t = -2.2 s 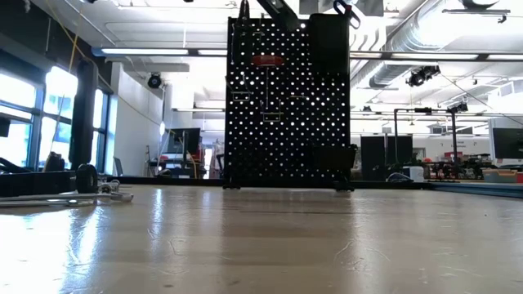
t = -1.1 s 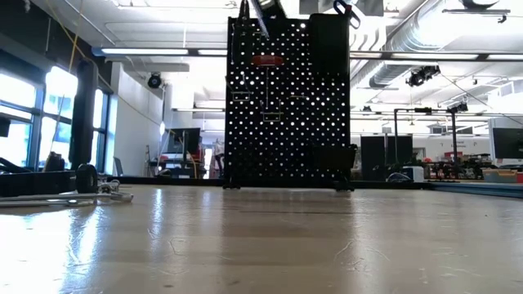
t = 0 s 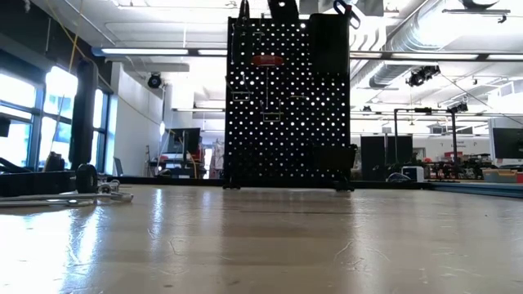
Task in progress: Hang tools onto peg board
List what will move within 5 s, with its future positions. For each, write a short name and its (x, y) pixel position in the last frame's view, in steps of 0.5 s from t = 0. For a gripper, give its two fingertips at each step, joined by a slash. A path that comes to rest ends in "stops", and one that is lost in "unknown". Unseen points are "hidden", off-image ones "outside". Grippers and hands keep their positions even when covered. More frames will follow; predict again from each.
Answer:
blue-handled pliers: hidden hidden hidden hidden (317, 2) (322, 9) (323, 15) (330, 18) (333, 20) stops
robot's left gripper: outside outside outside outside outside outside outside outside outside outside (176, 47)/(164, 32)
robot's right gripper: outside outside outside outside outside outside (302, 5)/(303, 8) (309, 16)/(309, 19) (313, 22)/(314, 25) (320, 2)/(321, 9) outside

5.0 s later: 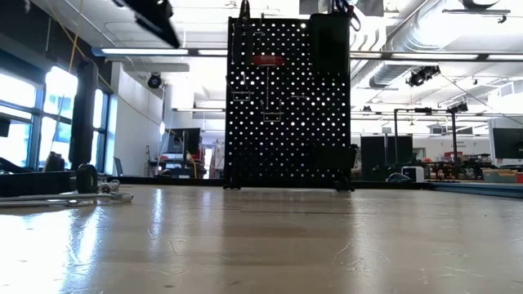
black clamp tool with knob: (47, 182) (47, 182) (47, 182) (48, 182) (49, 182) (49, 182) (60, 164) (95, 111) (133, 55) (184, 35) (209, 48)
robot's left gripper: (180, 45)/(168, 30) (98, 114)/(77, 108) (29, 162)/outside (16, 180)/outside (11, 191)/outside (9, 205)/outside (24, 191)/(12, 193) (43, 146)/(31, 146) (114, 76)/(105, 74) (176, 54)/(172, 55) (202, 63)/(199, 66)

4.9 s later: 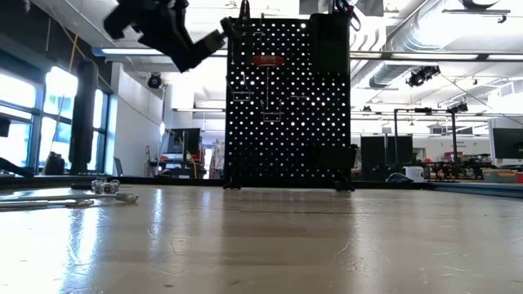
black clamp tool with knob: (207, 46) (223, 60) (242, 75) (251, 80) (251, 79) (253, 78) (255, 80) (258, 95) (261, 95) (262, 102) (263, 106)
robot's left gripper: (199, 61)/(197, 63) (214, 74)/(212, 77) (239, 95)/(238, 99) (243, 91)/(242, 95) (244, 91)/(244, 94) (245, 90)/(245, 93) (251, 88)/(253, 91) (256, 106)/(258, 110) (261, 105)/(263, 109) (258, 112)/(259, 115) (262, 117)/(264, 121)
robot's right gripper: outside outside outside outside outside outside outside outside/(365, 10) (376, 13)/(363, 25) stops

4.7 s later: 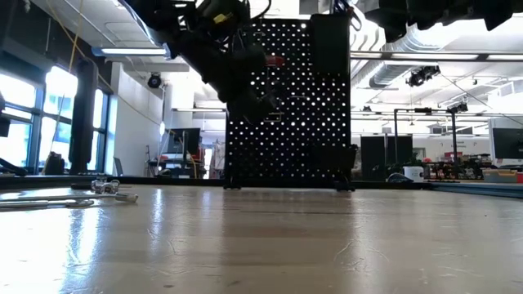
black clamp tool with knob: (262, 105) (263, 107) (263, 108) (264, 110) (262, 112) (259, 115) (258, 116) stops
robot's left gripper: (261, 114)/(262, 118) (261, 115)/(263, 119) (260, 116)/(262, 121) (258, 118)/(261, 124) (255, 115)/(261, 128) (253, 116)/(259, 130) (245, 110)/(252, 122) (244, 98)/(251, 108) (226, 96)/(227, 103) (121, 124)/(101, 121) (56, 162)/(28, 168)
robot's right gripper: (376, 13)/(364, 24) (376, 14)/(363, 25) (375, 12)/(363, 23) (375, 11)/(363, 22) (375, 11)/(363, 22) (375, 12)/(363, 24) (377, 12)/(365, 25) (379, 10)/(366, 22) (382, 16)/(368, 29) (393, 24)/(375, 42) (357, 48)/(337, 67)

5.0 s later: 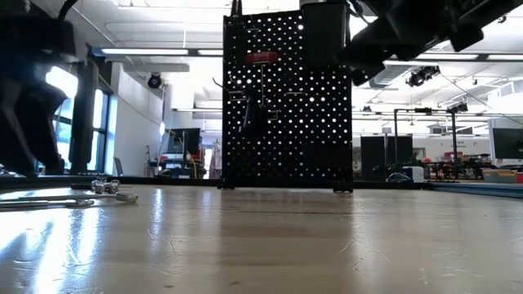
silver combination wrench: (68, 198) (70, 198) (105, 189) (139, 182) (141, 191) (142, 200) stops
robot's left gripper: (56, 162)/(28, 168) (64, 205)/(49, 218) (93, 215)/(91, 216) (169, 168)/(169, 169) (176, 171)/(175, 172) (170, 197)/(163, 200) (151, 200)/(141, 206) (152, 201)/(141, 206) (154, 200)/(144, 205) (153, 201)/(143, 206) (150, 202)/(140, 207)
robot's right gripper: (357, 48)/(337, 67) (335, 58)/(316, 78) (337, 54)/(318, 74) (334, 54)/(316, 74) (317, 101)/(303, 116) (259, 135)/(253, 145) (207, 175)/(209, 179) (207, 174)/(208, 174) (197, 187)/(198, 187) (190, 198)/(190, 198) (191, 197)/(192, 198)

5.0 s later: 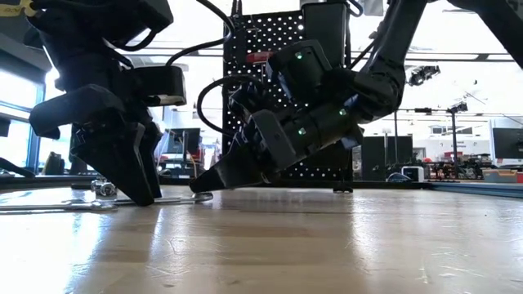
silver combination wrench: (139, 200) (143, 190) (146, 190) (148, 186) (161, 155) (181, 86) (183, 69) (185, 81) (188, 86) (194, 88) (194, 89)
robot's left gripper: (150, 202)/(140, 207) (149, 203)/(138, 208) (139, 208)/(138, 209) (141, 206)/(139, 207) (173, 166)/(172, 167) (196, 87)/(197, 88) (192, 72)/(193, 73) (191, 86)/(192, 86) (194, 88)/(195, 89) (199, 92)/(200, 93) (199, 88)/(200, 90)
robot's right gripper: (191, 197)/(192, 198) (198, 209)/(199, 209) (199, 213)/(200, 213) (210, 172)/(211, 173) (260, 51)/(260, 53) (295, 5)/(295, 8) (298, 8)/(297, 11) stops

